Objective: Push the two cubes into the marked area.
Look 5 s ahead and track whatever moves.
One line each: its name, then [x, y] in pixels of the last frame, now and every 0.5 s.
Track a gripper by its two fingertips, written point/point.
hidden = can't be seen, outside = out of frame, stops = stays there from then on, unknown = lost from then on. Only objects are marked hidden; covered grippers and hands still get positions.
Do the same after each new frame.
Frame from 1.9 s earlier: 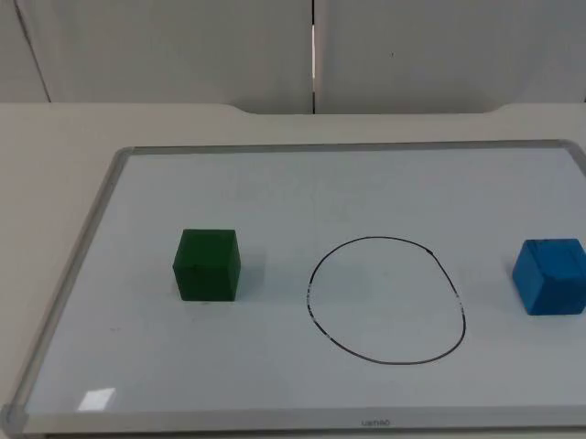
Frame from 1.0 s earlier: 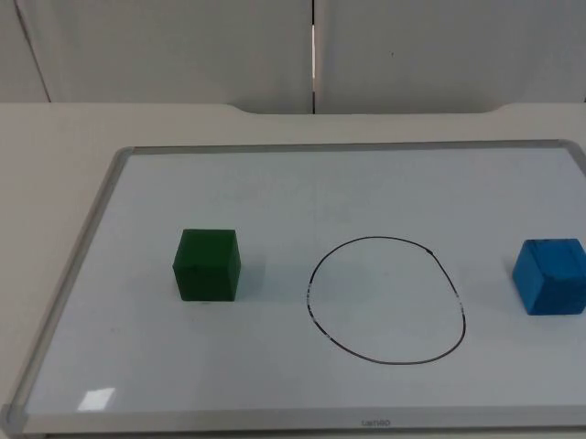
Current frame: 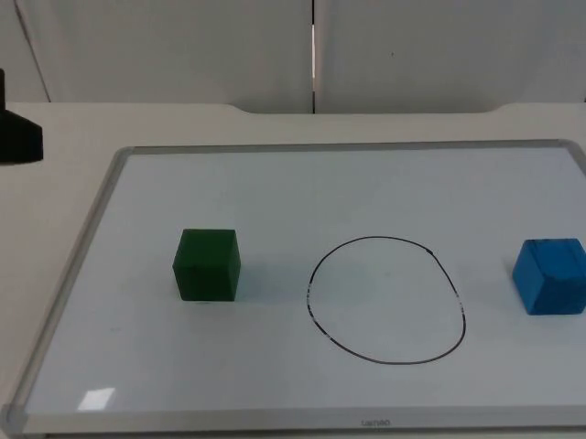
green cube: [207, 265] [207, 265] [207, 265] [207, 265] [207, 265] [207, 265] [212, 265] [218, 264] [226, 264] [229, 264] [231, 264]
robot's left gripper: [27, 143]/[27, 143] [97, 211]/[97, 211] [129, 253]/[129, 253] [141, 240]/[141, 240] [146, 277]/[146, 277] [149, 285]/[149, 285] [175, 292]/[175, 292] [187, 295]/[187, 295] [194, 297]/[194, 297] [181, 290]/[181, 290] [192, 272]/[192, 272]

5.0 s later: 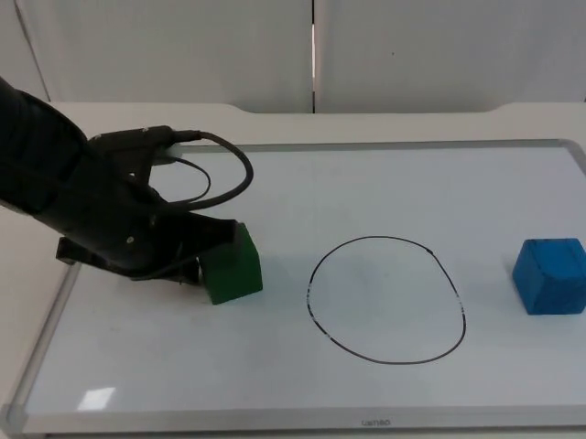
green cube: [231, 264] [233, 265] [245, 269] [258, 272] [271, 275] [284, 279] [294, 282] [305, 284] [319, 286] [335, 286] [348, 287]
robot's left gripper: [192, 272]/[192, 272] [204, 276]/[204, 276] [213, 279]/[213, 279] [227, 284]/[227, 284] [242, 289]/[242, 289] [261, 298]/[261, 298] [264, 299]/[264, 299] [272, 303]/[272, 303] [284, 310]/[284, 310] [301, 292]/[301, 292] [310, 295]/[310, 295]

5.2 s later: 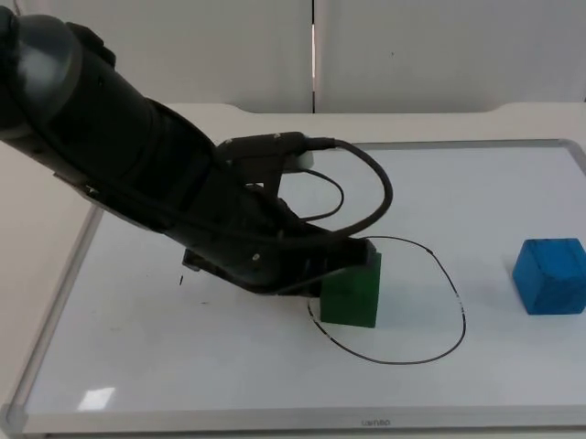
robot's left gripper: [318, 288]/[318, 288] [328, 287]/[328, 287] [292, 164]/[292, 164] outside outside outside outside outside outside stops

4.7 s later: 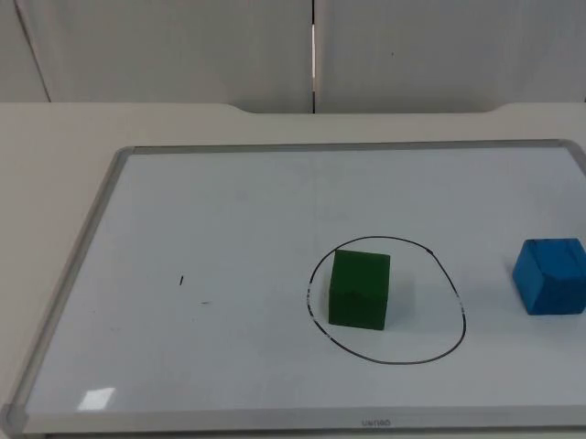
blue cube: [552, 276] [552, 276] [552, 276] [548, 277] [537, 278] [537, 278] [532, 278] [513, 279] [484, 280] [463, 282] [448, 283]
robot's right gripper: outside outside outside outside outside outside outside [558, 267]/[558, 267] [543, 267]/[543, 267] [528, 265]/[528, 265] [521, 267]/[521, 267]

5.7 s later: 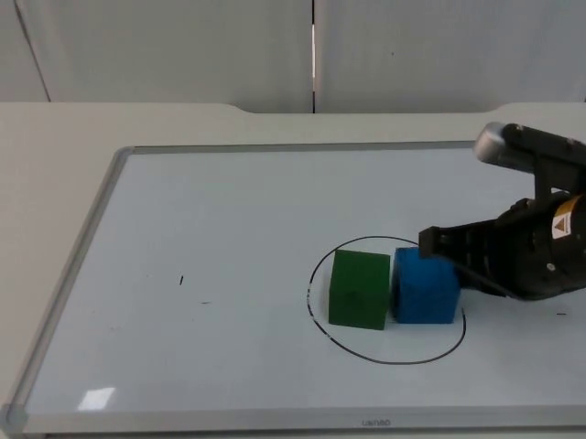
robot's right gripper: [481, 271]/[481, 271] [497, 286]/[497, 286] outside outside outside outside outside outside outside outside outside

